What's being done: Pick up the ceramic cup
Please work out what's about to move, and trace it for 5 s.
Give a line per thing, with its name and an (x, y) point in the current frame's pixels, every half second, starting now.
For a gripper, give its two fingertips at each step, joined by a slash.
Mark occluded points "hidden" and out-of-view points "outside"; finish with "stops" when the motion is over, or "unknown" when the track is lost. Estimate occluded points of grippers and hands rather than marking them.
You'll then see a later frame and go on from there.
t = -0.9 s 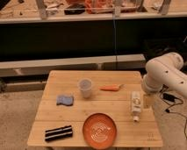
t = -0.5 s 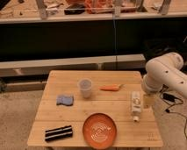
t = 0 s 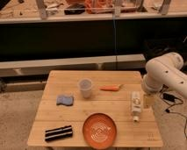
robot's right gripper: (144, 108)/(138, 88) (144, 108)/(138, 88) (140, 105)/(134, 84) (134, 98)/(126, 79) (126, 93)/(116, 74) (119, 91)/(108, 74) (113, 90)/(102, 74) (109, 90)/(97, 74) (104, 90)/(92, 76) (102, 91)/(89, 77) (101, 93)/(87, 81)

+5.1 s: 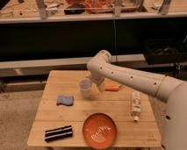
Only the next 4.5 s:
translucent plastic cup: (86, 88) (86, 88) (86, 88) (86, 88) (86, 88) (86, 88) (86, 88) (84, 86) (83, 85) (83, 82)
robot's right gripper: (101, 93)/(87, 81) (99, 95)/(85, 84) (98, 95)/(84, 85) (98, 96)/(83, 86) (97, 96)/(82, 86) (96, 97)/(81, 87) (92, 96)/(83, 89) (88, 93)/(86, 92) (88, 90)/(87, 89) (88, 87)/(87, 87)

